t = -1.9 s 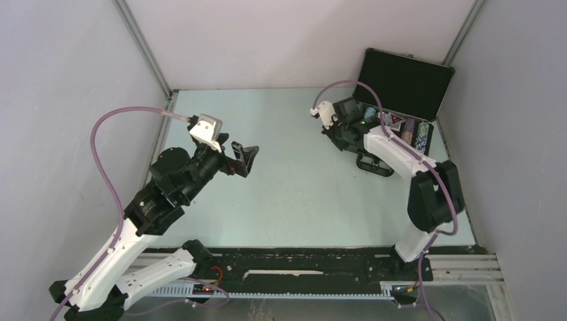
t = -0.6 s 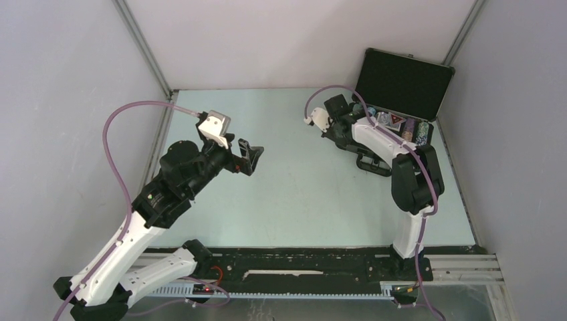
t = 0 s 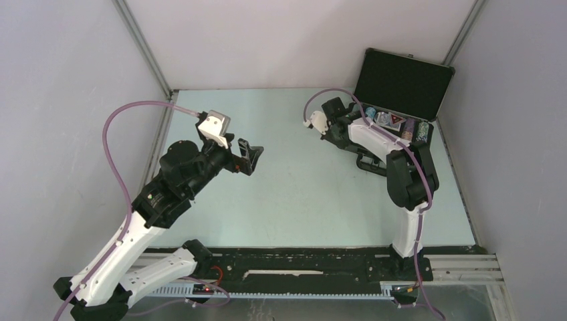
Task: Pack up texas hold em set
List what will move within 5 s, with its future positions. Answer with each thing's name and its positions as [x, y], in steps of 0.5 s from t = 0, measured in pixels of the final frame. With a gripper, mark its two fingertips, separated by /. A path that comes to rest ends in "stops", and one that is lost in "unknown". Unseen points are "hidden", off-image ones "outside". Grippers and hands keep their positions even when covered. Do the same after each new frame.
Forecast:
robot's left gripper: [235, 135]/[262, 146] [235, 135]/[262, 146] [235, 135]/[262, 146] [235, 135]/[262, 146] [236, 135]/[262, 146] [236, 135]/[262, 146] [236, 135]/[263, 147] [241, 136]/[266, 147] [251, 140]/[275, 150] stops
robot's right gripper: [345, 143]/[345, 143] [345, 138]/[345, 138] [346, 139]/[346, 139] [348, 138]/[348, 138] [346, 140]/[349, 136] [348, 136]/[352, 129] [351, 138]/[362, 128] [368, 136]/[395, 134] [403, 115]/[420, 132] [427, 63]/[431, 85] [424, 56]/[422, 73]

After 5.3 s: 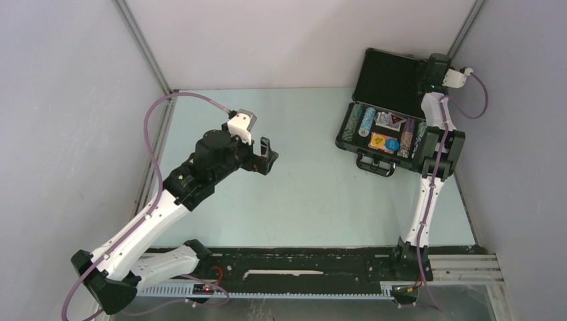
black poker case: [394, 111] [394, 111] [393, 115] [388, 131] stops
robot's left gripper: [252, 143]/[277, 153] [252, 144]/[277, 154] [251, 143]/[275, 153] [251, 140]/[275, 151] [265, 141]/[287, 149] [342, 128]/[352, 126] [371, 113]/[374, 113] [366, 127]/[367, 127] [361, 131]/[361, 130] stops
robot's right gripper: [423, 60]/[422, 71] [423, 61]/[423, 61] [421, 76]/[421, 76] [400, 125]/[400, 125] [386, 143]/[391, 150] [379, 160]/[392, 171] [376, 158]/[384, 169] [373, 158]/[380, 168] [377, 153]/[379, 163] [377, 162]/[381, 174] [375, 167]/[375, 174]

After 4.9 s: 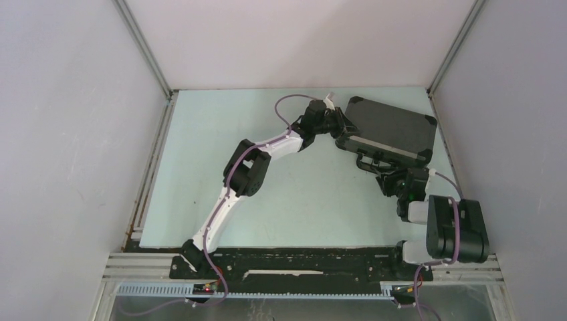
robot's right gripper: [376, 168]/[377, 176] [377, 165]/[377, 166] [376, 165]/[376, 165] [380, 162]/[380, 162] [387, 131]/[386, 135] [381, 136]/[387, 144] [382, 159]/[382, 159] [378, 163]/[378, 163] [378, 163]/[378, 163] [379, 164]/[379, 164] [385, 148]/[387, 151]

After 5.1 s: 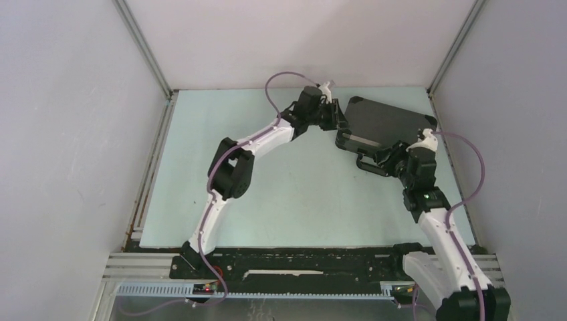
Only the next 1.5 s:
robot's left gripper: [347, 126]/[351, 126] [298, 110]/[316, 115] [213, 133]/[235, 143] [166, 141]/[190, 148]
robot's right gripper: [376, 152]/[384, 156] [376, 161]/[397, 157] [397, 177]/[423, 167] [397, 178]/[423, 167]

